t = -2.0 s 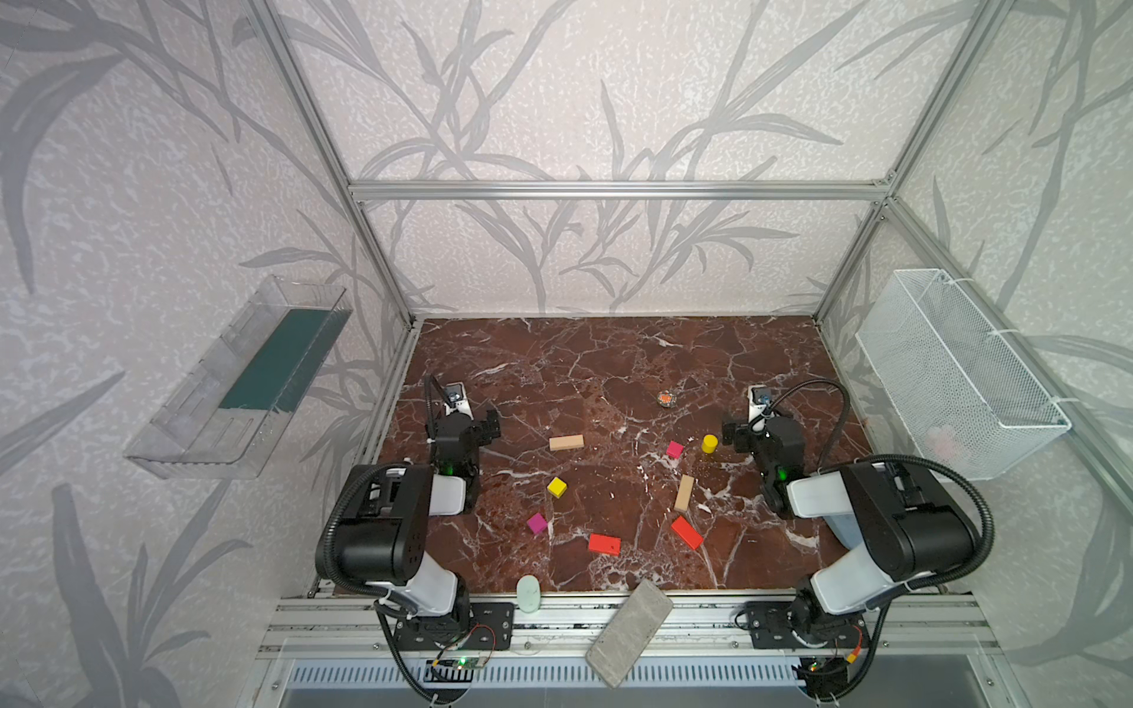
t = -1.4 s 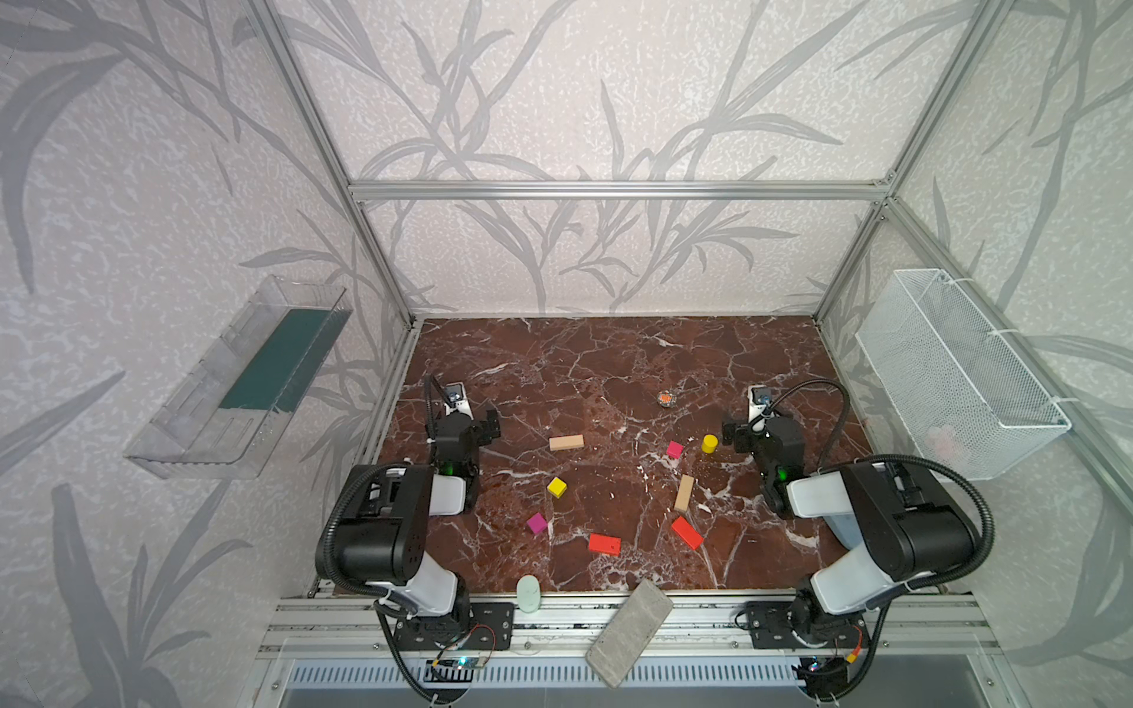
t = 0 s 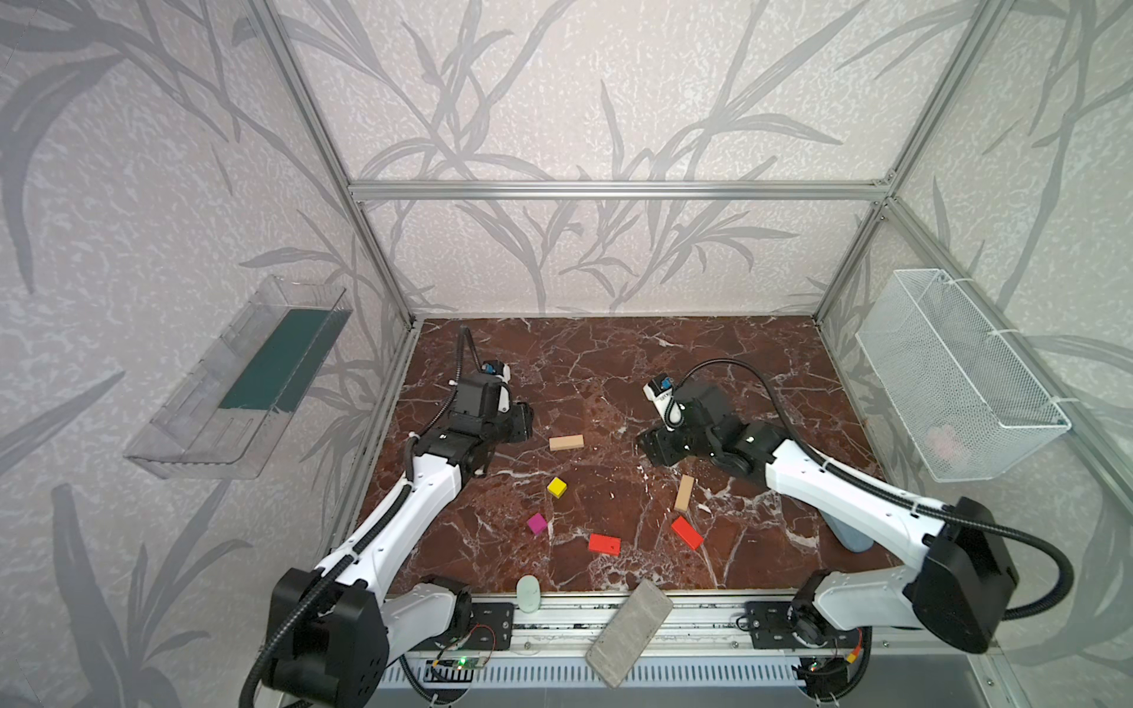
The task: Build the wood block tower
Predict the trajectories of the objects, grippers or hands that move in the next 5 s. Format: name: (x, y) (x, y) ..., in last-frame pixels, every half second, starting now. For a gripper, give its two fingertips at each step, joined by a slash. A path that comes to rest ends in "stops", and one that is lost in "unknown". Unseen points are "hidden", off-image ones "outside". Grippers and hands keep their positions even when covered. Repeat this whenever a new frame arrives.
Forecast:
natural wood rectangular block: (566, 442) (566, 442) (566, 442) (567, 442) (571, 440) (581, 439) (601, 438) (610, 437) stops
robot's left gripper: (509, 414)/(533, 412) (538, 445)/(548, 443) (546, 446)/(555, 443) (553, 440)/(558, 438) (561, 438)/(565, 437) (579, 434)/(582, 433) (597, 433)/(599, 432) (599, 434)/(603, 433) (596, 437)/(605, 436) (592, 438)/(602, 437) (589, 399)/(600, 398)
robot's right gripper: (638, 439)/(667, 423) (597, 440)/(618, 434) (580, 438)/(599, 436) (575, 439)/(592, 438) (577, 441)/(590, 441) (595, 441)/(607, 441) (613, 437)/(625, 439) (617, 437)/(628, 439) stops

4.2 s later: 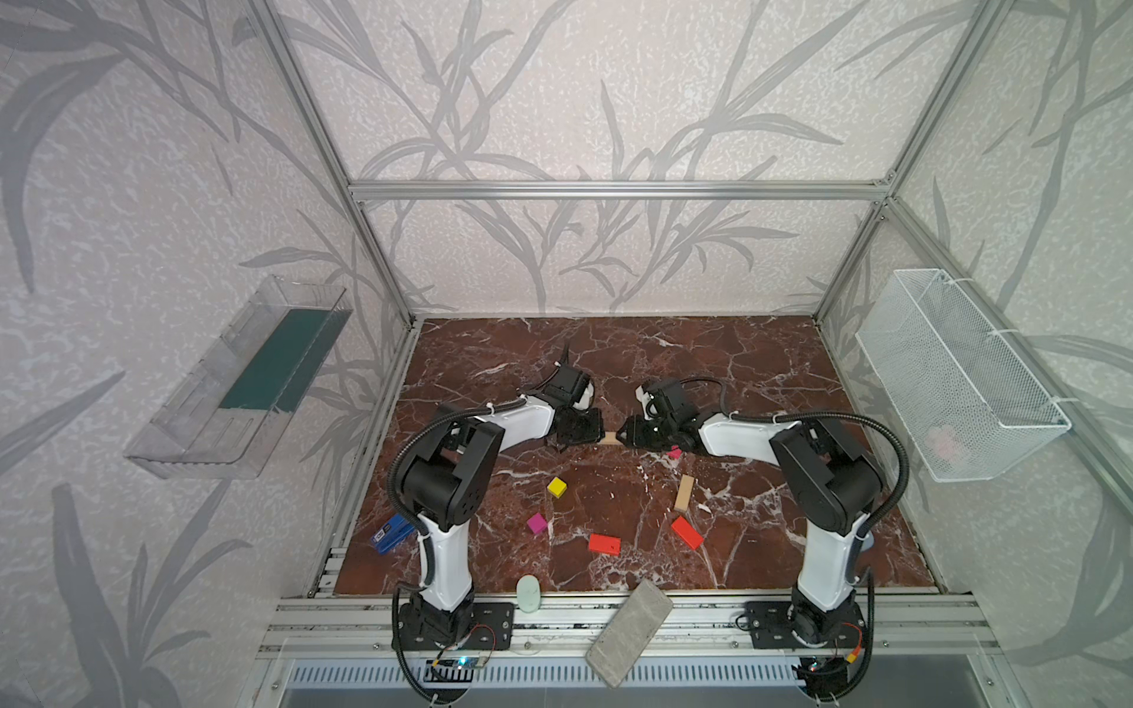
robot's left gripper: (595, 437)/(605, 436) (589, 435)/(600, 434) (583, 376)/(595, 376) (562, 400)/(576, 401) (559, 398)/(574, 399) (559, 398)/(574, 399) stops
robot's right gripper: (616, 436)/(630, 439) (618, 436)/(630, 439) (630, 427)/(651, 427) (675, 470)/(704, 453) (679, 503)/(706, 485) (674, 509)/(704, 500) (665, 507)/(695, 503) (652, 500)/(680, 501) (637, 507)/(664, 509) (623, 501)/(649, 502) (655, 485)/(689, 482)

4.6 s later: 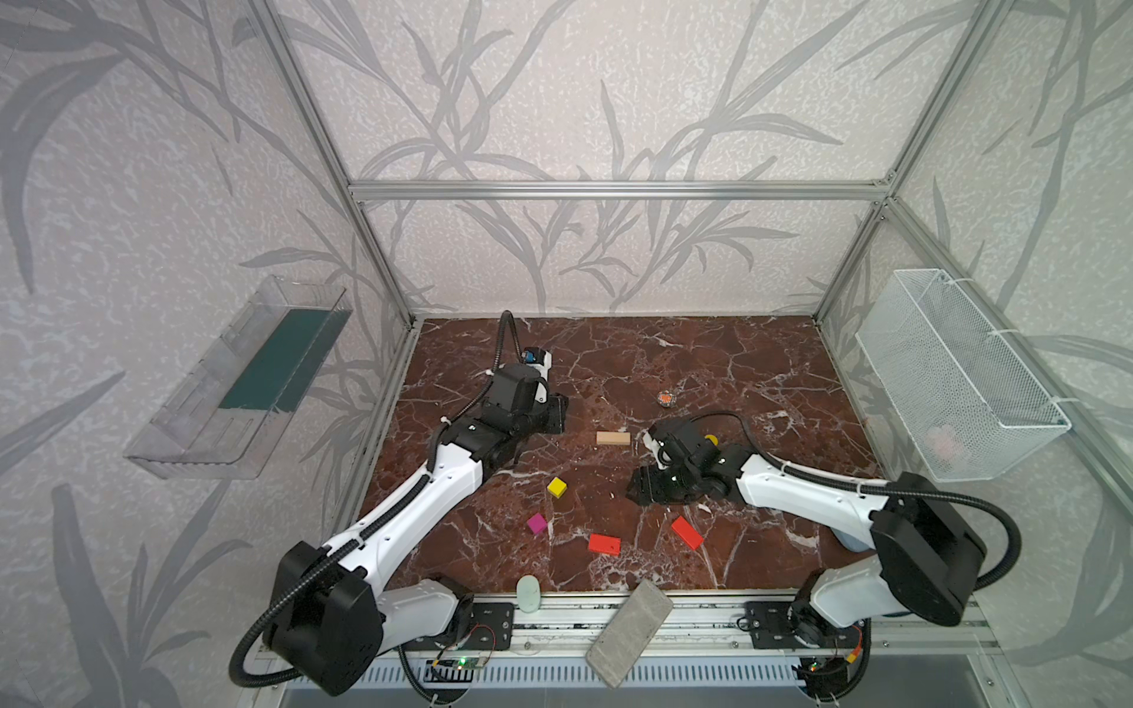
robot's left gripper: (552, 400)/(567, 401) (550, 400)/(565, 401) (549, 401)/(564, 401) (548, 402)/(563, 402) (548, 401)/(562, 401) (544, 402)/(559, 402) (541, 404)/(556, 404) (534, 403)/(549, 402) stops
robot's right gripper: (625, 496)/(652, 496) (657, 487)/(693, 484) (651, 493)/(689, 487) (646, 492)/(685, 486) (641, 492)/(679, 486) (643, 496)/(677, 489) (631, 487)/(664, 482) (603, 471)/(635, 467) (599, 465)/(632, 463) (597, 456)/(629, 455) (600, 453)/(632, 452)

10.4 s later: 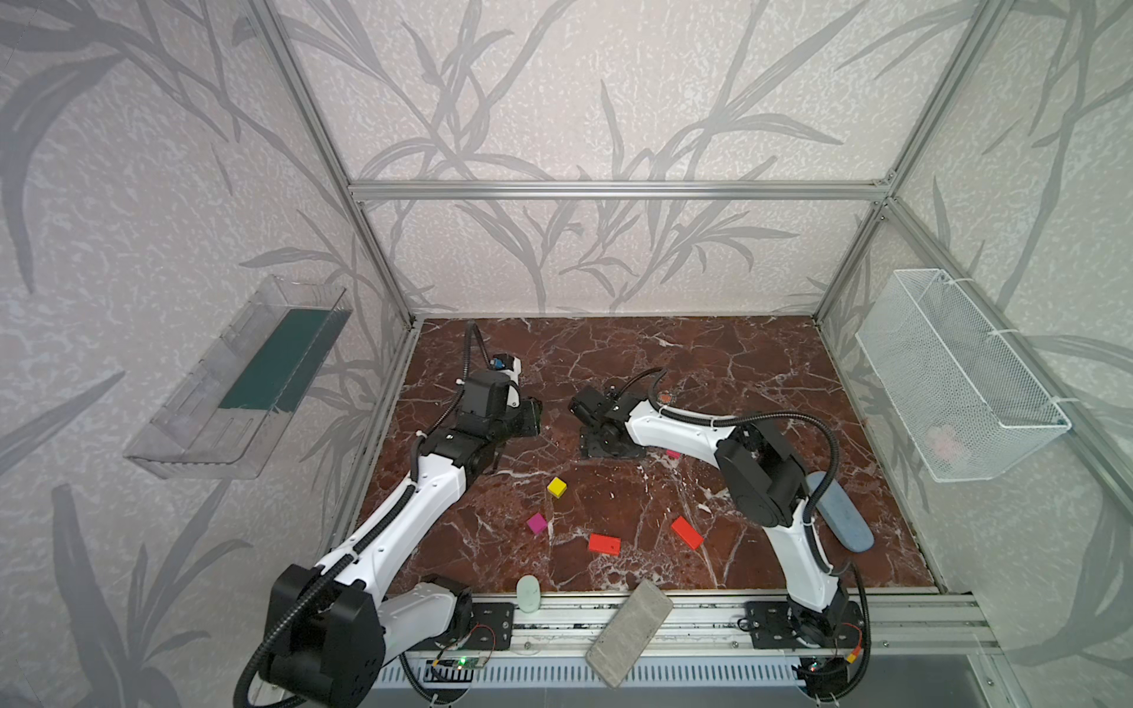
robot's left gripper: (526, 405)/(540, 404) (526, 405)/(540, 404) (526, 405)/(540, 404) (550, 422)/(551, 422) (578, 448)/(578, 448) (585, 453)/(586, 453) (590, 447)/(590, 446) stops
robot's right gripper: (590, 449)/(630, 449) (589, 449)/(631, 449) (588, 443)/(630, 443) (635, 436)/(646, 437) (662, 443)/(663, 443) (673, 442)/(674, 443) stops

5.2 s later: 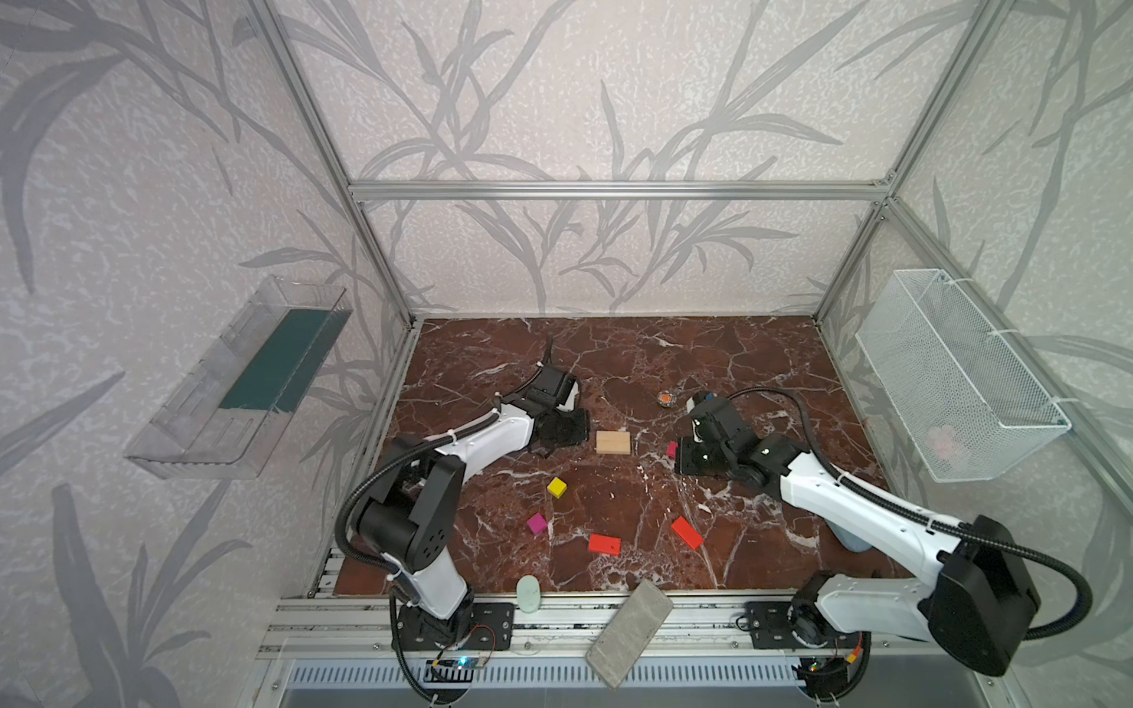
red rectangular block: (687, 531) (687, 531) (687, 531) hidden hidden hidden hidden (628, 442) stops
robot's left gripper: (586, 435)/(586, 435) (583, 410)/(583, 410) (573, 420)/(574, 420) (572, 420)/(573, 420) (572, 420)/(572, 420) (570, 421)/(571, 421) (564, 425)/(565, 425) (556, 420)/(557, 420) (550, 420)/(551, 420) stops
robot's right gripper: (677, 454)/(678, 454) (679, 505)/(704, 498) (673, 535)/(704, 520) (676, 542)/(696, 532) (677, 545)/(692, 537) (675, 532)/(687, 527) (624, 472)/(637, 468) (619, 446)/(632, 444) stops

